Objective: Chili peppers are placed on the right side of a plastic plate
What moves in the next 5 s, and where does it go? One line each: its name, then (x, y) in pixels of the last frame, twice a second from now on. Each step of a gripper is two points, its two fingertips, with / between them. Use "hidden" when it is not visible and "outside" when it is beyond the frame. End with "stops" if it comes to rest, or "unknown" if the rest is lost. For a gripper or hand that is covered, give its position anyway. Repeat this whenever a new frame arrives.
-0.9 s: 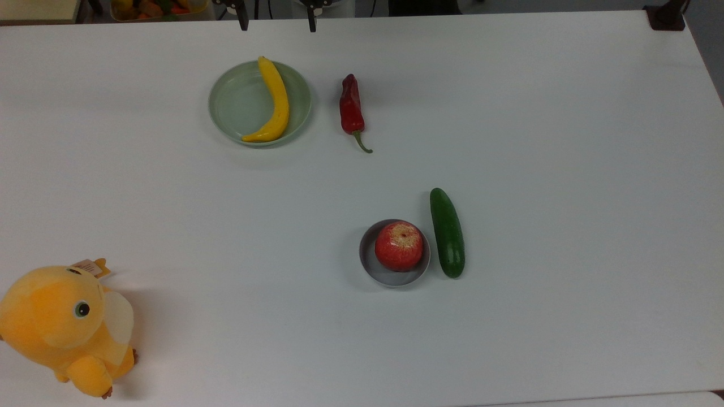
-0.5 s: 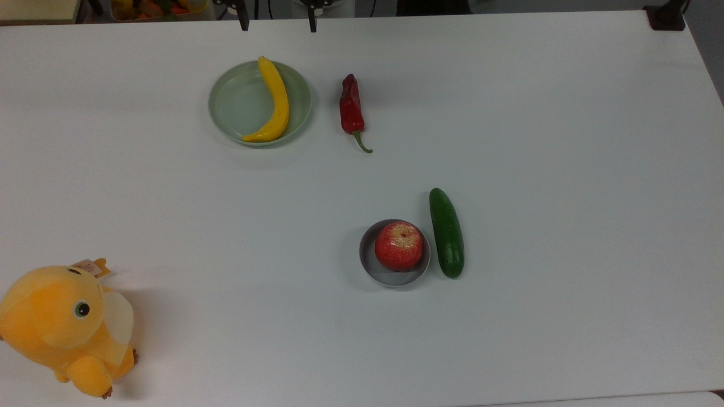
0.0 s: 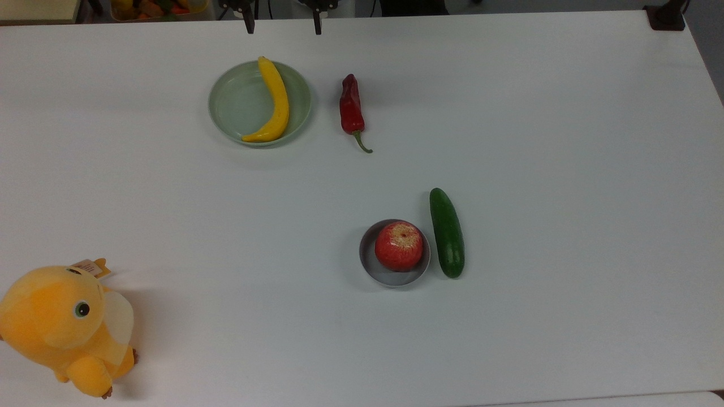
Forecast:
red chili pepper: (352, 110) (352, 110) (352, 110) (352, 110) (352, 110) (352, 110) (356, 110) (361, 109) (361, 103) (339, 73) (287, 57)
gripper: (251, 35)/(313, 39) (272, 48)/(331, 50) (304, 67)/(360, 66) (331, 86)/(381, 83) (341, 104)/(389, 101) (343, 123)/(389, 120) (347, 127)/(385, 124) (357, 129)/(374, 127) (356, 127)/(374, 125) (335, 83)/(355, 81) (278, 60)/(299, 59)

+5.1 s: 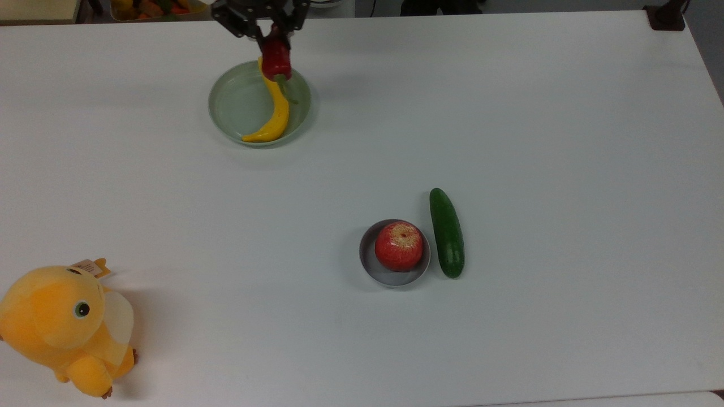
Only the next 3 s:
red chili pepper: (276, 55) (203, 54) (187, 94) (186, 109) stops
gripper: (266, 59)/(287, 58) (197, 55)/(217, 53) (179, 98)/(198, 97) (183, 121)/(200, 121) (182, 122)/(202, 121) (154, 114)/(199, 117) (140, 75)/(192, 85)

